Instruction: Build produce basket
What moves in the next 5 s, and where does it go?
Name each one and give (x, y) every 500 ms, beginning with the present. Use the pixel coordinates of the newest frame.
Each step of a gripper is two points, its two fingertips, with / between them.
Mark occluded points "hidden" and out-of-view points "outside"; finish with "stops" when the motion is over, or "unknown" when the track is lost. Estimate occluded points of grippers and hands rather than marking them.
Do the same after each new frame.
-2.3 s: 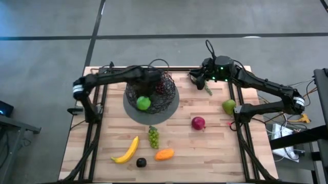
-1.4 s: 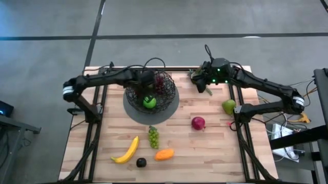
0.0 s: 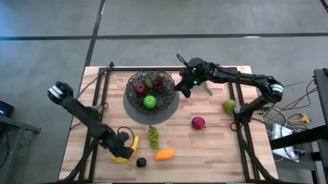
yellow banana: (128, 153) (125, 150) (138, 121) (154, 96) (158, 101) stops
robot's left gripper: (123, 154)/(128, 156) (125, 153)/(130, 155) (132, 128)/(135, 130) (162, 92)/(165, 93) (156, 103)/(158, 105) (156, 103)/(160, 105) (155, 93)/(160, 96) (155, 85)/(160, 90) (155, 89)/(160, 94) (155, 91)/(159, 95) (152, 91)/(155, 96)
robot's right gripper: (174, 89)/(174, 87) (174, 88)/(174, 87) (179, 78)/(180, 77) (188, 78)/(189, 77) (197, 74)/(198, 72) (194, 75)/(195, 74) (194, 84)/(194, 83) (207, 112)/(208, 110) (207, 129)/(209, 123) (203, 130)/(205, 125) (198, 128)/(199, 127)

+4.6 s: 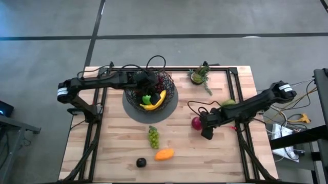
red pomegranate: (198, 123) (192, 119) (183, 123) (174, 128) (167, 132) (167, 132) (166, 132) (166, 132) (166, 132) (166, 132) (159, 129)
robot's left gripper: (155, 90)/(159, 95) (150, 90)/(154, 96) (138, 79)/(142, 86) (133, 85)/(137, 91) (141, 91)/(144, 98) (142, 101)/(144, 107) (139, 116)/(142, 121) (143, 125)/(146, 130) (141, 123)/(142, 130) (136, 121)/(138, 128) (136, 116)/(136, 124)
robot's right gripper: (203, 130)/(205, 125) (196, 126)/(196, 126) (166, 102)/(166, 102) (173, 105)/(173, 105) (191, 125)/(192, 122) (177, 139)/(173, 129) (175, 140)/(177, 128) (167, 135)/(175, 128) (162, 132)/(170, 125) (159, 135)/(166, 126) (162, 132)/(167, 124)

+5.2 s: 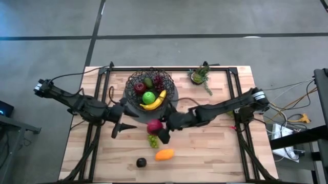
red pomegranate: (155, 127) (153, 128) (151, 129) (148, 125) (135, 102) (141, 98) stops
green pear: (229, 107) (229, 107) (229, 107) (229, 107) (229, 107) (229, 107) (229, 107) (229, 107) (229, 107) (229, 107) (188, 108)
robot's left gripper: (138, 117)/(136, 126) (144, 119)/(141, 129) (143, 122)/(141, 128) (141, 126)/(141, 126) (137, 102)/(137, 102) (139, 93)/(139, 93) (142, 97)/(142, 97) (145, 101)/(145, 101) stops
robot's right gripper: (152, 130)/(156, 121) (149, 128)/(151, 118) (149, 129)/(151, 120) (149, 130)/(152, 119) (163, 112)/(172, 104) (163, 114)/(172, 105) (194, 114)/(205, 109) (214, 105)/(222, 98) (225, 109)/(231, 101) (224, 109)/(227, 102) (188, 108)/(192, 104)

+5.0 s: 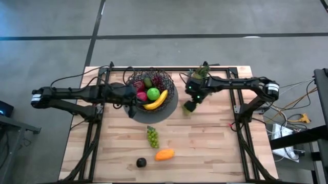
green pear: (188, 108) (161, 106) (153, 90) (151, 88) (151, 88) (152, 91) (155, 96) (160, 99) stops
robot's left gripper: (145, 102)/(145, 102) (142, 101)/(142, 101) (147, 95)/(147, 97) (145, 86)/(145, 98) (149, 85)/(150, 94) (148, 90)/(149, 95) (153, 94)/(154, 98) (160, 93)/(162, 97) (155, 82)/(159, 91) (139, 85)/(142, 94) (132, 96)/(136, 102)
robot's right gripper: (188, 108)/(192, 104) (165, 105)/(165, 104) (156, 90)/(157, 90) (153, 88)/(155, 88) (154, 89)/(155, 89) (156, 94)/(159, 93) (162, 103)/(167, 100) (164, 102)/(170, 99) (164, 106)/(170, 102) (165, 151)/(167, 144) (163, 159)/(164, 148)

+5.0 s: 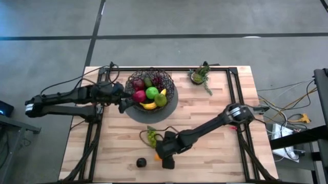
orange mango: (165, 154) (167, 155) hidden (159, 79) (161, 82) (163, 86) stops
robot's left gripper: (132, 96)/(136, 102) (133, 96)/(136, 103) (130, 95)/(132, 102) (131, 95)/(134, 101) (134, 96)/(137, 102) (133, 96)/(136, 102) (133, 96)/(136, 102) (134, 95)/(137, 102) (143, 112)/(145, 119) (126, 145)/(132, 151) (132, 157)/(130, 167)
robot's right gripper: (163, 159)/(164, 148) (164, 160)/(163, 152) (180, 144)/(181, 138) (160, 96)/(163, 91) (160, 78)/(164, 76) (159, 84)/(164, 81) (161, 81)/(169, 77) (171, 104)/(176, 96) (189, 125)/(193, 118) (194, 126)/(199, 119) (194, 125)/(198, 118)

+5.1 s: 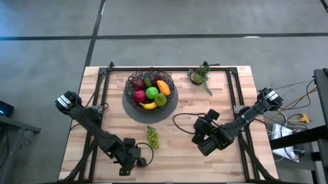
dark plum: (141, 163) (141, 163) (141, 162) (142, 145) (144, 118) (146, 108) (147, 100) stops
robot's left gripper: (135, 157)/(134, 167) (141, 158)/(142, 168) (141, 160)/(142, 167) (137, 148)/(140, 155) (146, 103)/(151, 107) (146, 100)/(150, 103) (141, 99)/(149, 105) (141, 110)/(148, 116) (140, 130)/(149, 132) (149, 127)/(156, 128) (151, 126)/(154, 127)

